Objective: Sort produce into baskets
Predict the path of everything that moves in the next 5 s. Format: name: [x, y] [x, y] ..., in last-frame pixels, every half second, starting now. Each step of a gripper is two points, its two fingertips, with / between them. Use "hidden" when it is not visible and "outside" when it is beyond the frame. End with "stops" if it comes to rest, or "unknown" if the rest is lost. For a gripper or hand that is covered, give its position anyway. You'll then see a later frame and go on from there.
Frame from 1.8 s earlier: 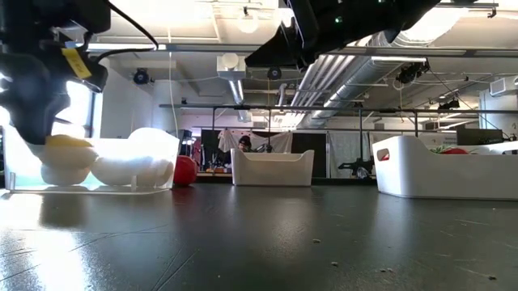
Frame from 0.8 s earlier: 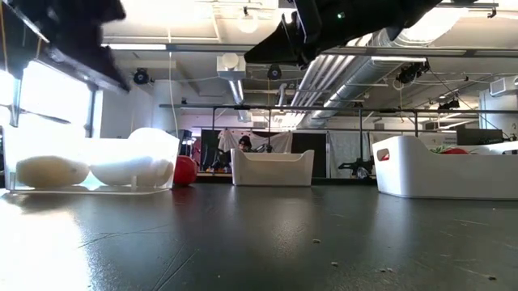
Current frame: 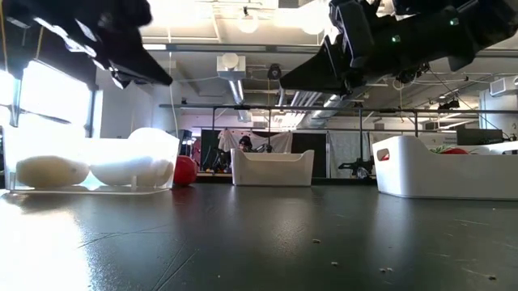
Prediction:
red tomato: [183, 171] [183, 171] [183, 171] [182, 171] [180, 171] [175, 171] [182, 150] [209, 104] [241, 32] hidden hidden
left gripper: [172, 80]/[169, 84] [176, 116]/[173, 118] [187, 137]/[187, 136] [186, 160]/[189, 156] [185, 167]/[185, 165] [176, 167]/[179, 165] [181, 143]/[183, 147] [210, 90]/[202, 108] [243, 26]/[233, 43] [260, 0]/[251, 0] [262, 0]/[253, 0]
right gripper: [279, 81]/[282, 87] [278, 82]/[280, 89] [279, 91]/[282, 97] [280, 94]/[282, 99] [280, 94]/[282, 99] [281, 95]/[283, 101] [282, 97]/[285, 103] [283, 81]/[286, 86] [272, 25]/[277, 30] outside outside

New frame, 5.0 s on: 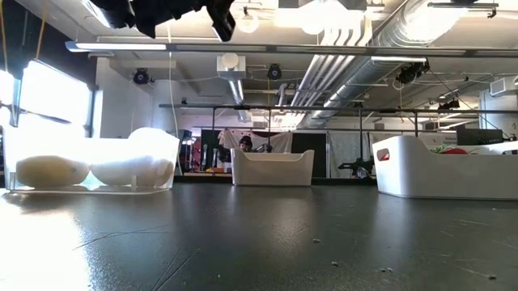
red tomato: hidden hidden [270, 1] [333, 33] [421, 69] [481, 106] [491, 134] [495, 150] [500, 162] stops
left gripper: [262, 0]/[253, 0] [262, 0]/[254, 0] [261, 0]/[260, 7] [259, 12]/[261, 32] [259, 18]/[261, 42] [258, 19]/[261, 43] [258, 19]/[261, 43] [258, 19]/[261, 43] [258, 19]/[260, 43] [257, 22]/[260, 46] [253, 29]/[257, 47]
right gripper: outside outside outside [360, 39]/[363, 44] [423, 64]/[419, 66] [481, 103]/[474, 102] [489, 132]/[482, 130] [491, 146]/[484, 144] [490, 138]/[484, 135] [495, 143]/[490, 140] [442, 102]/[439, 100]

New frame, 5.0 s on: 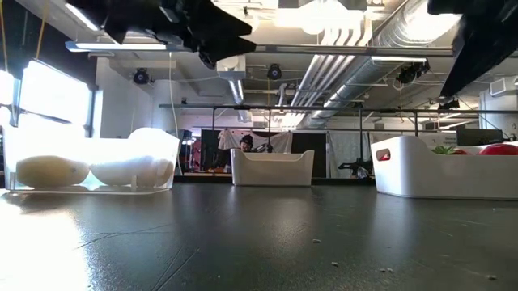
white garlic bulb: hidden hidden hidden hidden hidden hidden [405, 119] [340, 113] [271, 113] [252, 140] [251, 151]
left gripper: [253, 29]/[257, 47] [227, 28]/[235, 44] [223, 14]/[233, 30] [222, 12]/[232, 28] [218, 16]/[227, 31] [207, 23]/[216, 37] [196, 29]/[205, 43] stops
right gripper: [442, 102]/[439, 100] outside outside outside outside outside [407, 105]/[403, 108] [339, 103]/[341, 106] [266, 106]/[275, 109] [246, 133]/[256, 135] [245, 147]/[257, 148]

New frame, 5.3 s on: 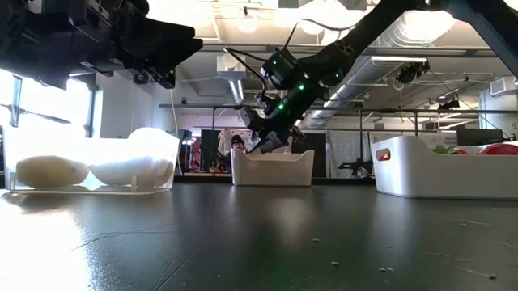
left gripper: [195, 31]/[203, 43] [195, 31]/[203, 43] [188, 34]/[192, 40] [147, 32]/[147, 36] [84, 28]/[79, 32] outside outside outside outside outside outside
right gripper: [246, 153]/[262, 152] [243, 145]/[261, 145] [256, 127]/[264, 129] [272, 119]/[276, 122] [290, 117]/[293, 121] stops

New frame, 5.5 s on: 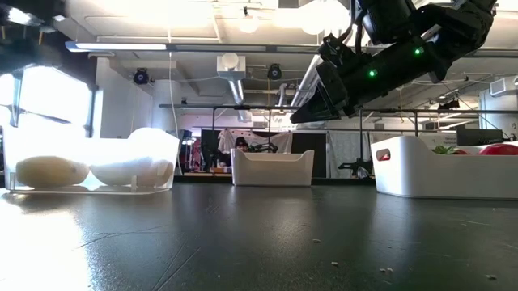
yellow potato: hidden [91, 113] [105, 151] [105, 169] [105, 173] stops
left gripper: [0, 133]/[0, 133] [84, 113]/[98, 108] [98, 152]/[113, 148] [98, 169]/[112, 164] [125, 139]/[139, 139] [162, 107]/[161, 111] [177, 85]/[174, 90] [179, 61]/[178, 67] [160, 57]/[159, 62] [141, 58]/[141, 64] [140, 70]/[139, 75]
right gripper: [290, 120]/[293, 124] [290, 120]/[293, 124] [291, 121]/[293, 125] [291, 121]/[293, 125] [291, 122]/[294, 126] [291, 122]/[294, 126] [310, 122]/[313, 126] [348, 114]/[350, 119] [370, 116]/[372, 120] [376, 112]/[378, 118] [387, 82]/[388, 86]

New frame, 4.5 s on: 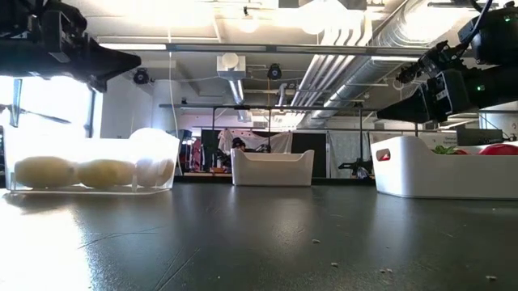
left gripper: [141, 58]/[141, 64] [140, 70]/[139, 75] [141, 73]/[140, 78] [142, 80]/[141, 85] [142, 84]/[142, 90] stops
right gripper: [376, 112]/[378, 118] [387, 82]/[388, 86] [393, 82]/[395, 87] stops

